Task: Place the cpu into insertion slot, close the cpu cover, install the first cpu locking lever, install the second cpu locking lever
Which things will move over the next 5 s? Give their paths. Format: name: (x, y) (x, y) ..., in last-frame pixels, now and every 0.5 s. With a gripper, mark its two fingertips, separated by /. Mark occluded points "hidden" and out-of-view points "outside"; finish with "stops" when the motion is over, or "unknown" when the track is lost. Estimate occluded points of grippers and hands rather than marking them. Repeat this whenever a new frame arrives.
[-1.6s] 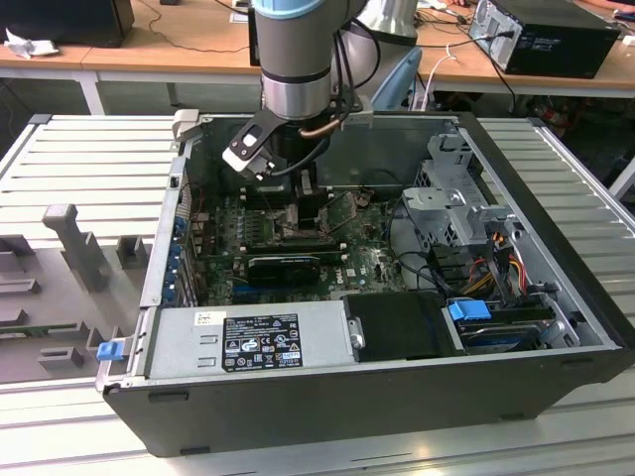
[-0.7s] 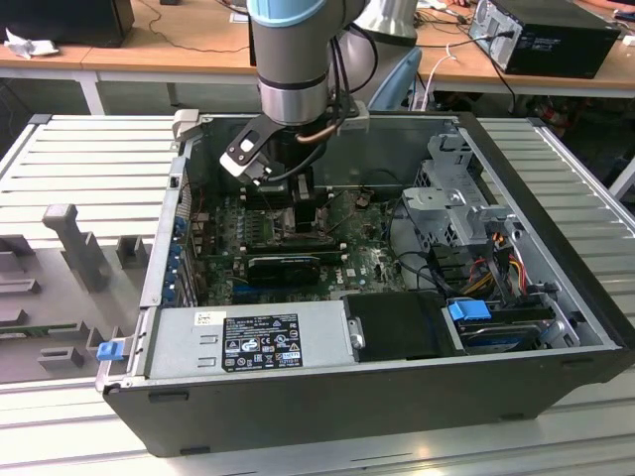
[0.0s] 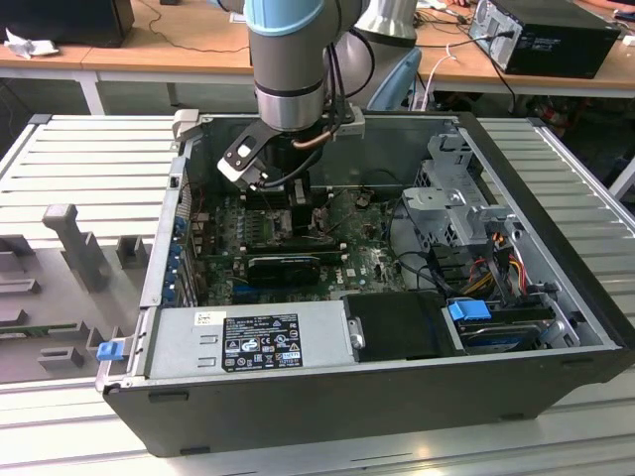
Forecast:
gripper: (300, 237)/(297, 216) (300, 237)/(297, 216) (300, 239)/(298, 219) (300, 240)/(298, 220) (300, 240)/(298, 220) (300, 240)/(298, 220) (301, 240)/(298, 217) (300, 233)/(298, 218) (299, 225)/(299, 223) (299, 221)/(299, 221) (300, 218)/(300, 217)

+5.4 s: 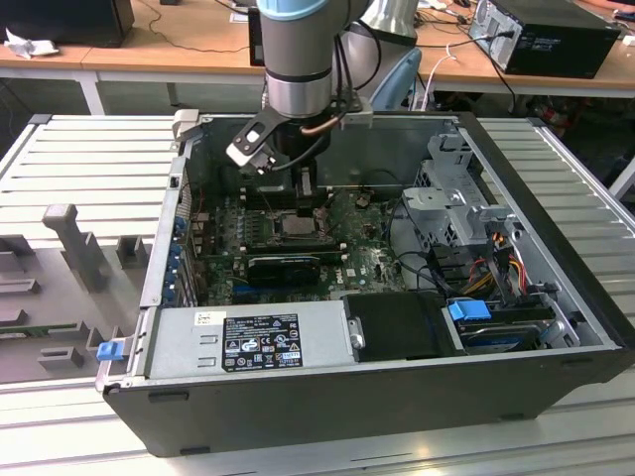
gripper: (305, 218)/(305, 217) (306, 218)/(306, 217) (306, 216)/(306, 216) (307, 213)/(307, 213) (308, 212)/(308, 212) (309, 208)/(308, 208) (309, 208)/(309, 207) (309, 207)/(309, 207) (309, 206)/(309, 206) (309, 202)/(309, 202) (311, 200)/(311, 200)

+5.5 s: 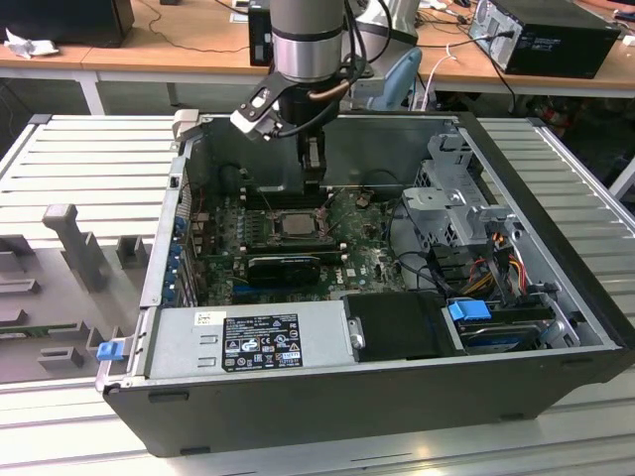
gripper: (311, 195)/(311, 195) (313, 192)/(313, 192) (315, 191)/(315, 191) (318, 191)/(318, 190) (332, 190)/(332, 190) (342, 190)/(342, 190) (352, 191)/(352, 190) (362, 196)/(362, 196) (361, 202)/(361, 201) (357, 205)/(357, 204) (354, 205)/(353, 205)

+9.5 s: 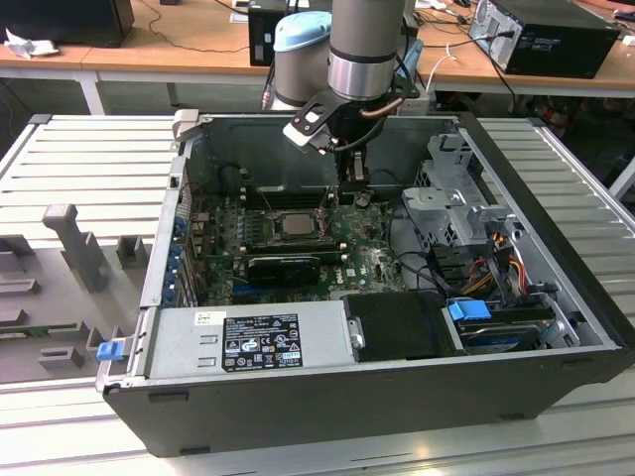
metal CPU socket cover: (326, 207) (326, 207) (325, 207) (325, 207) (325, 207) (324, 207) (322, 207) (321, 207) (319, 207) (308, 216) (300, 223)
gripper: (345, 205)/(345, 205) (345, 205)/(345, 205) (344, 205)/(344, 205) (344, 205)/(344, 205) (343, 205)/(343, 205) (340, 205)/(340, 205) (337, 205)/(337, 205) (335, 205)/(335, 205) (332, 205)/(332, 205) (328, 206)/(328, 206) (324, 212)/(324, 212)

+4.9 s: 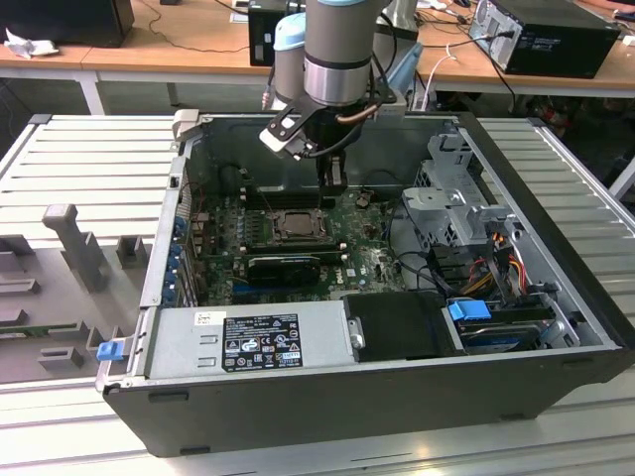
gripper: (326, 211)/(326, 210) (311, 216)/(311, 216) (303, 217)/(303, 217) (299, 217)/(299, 217) (299, 216)/(299, 216) (299, 213)/(299, 213) (299, 202)/(299, 202) stops

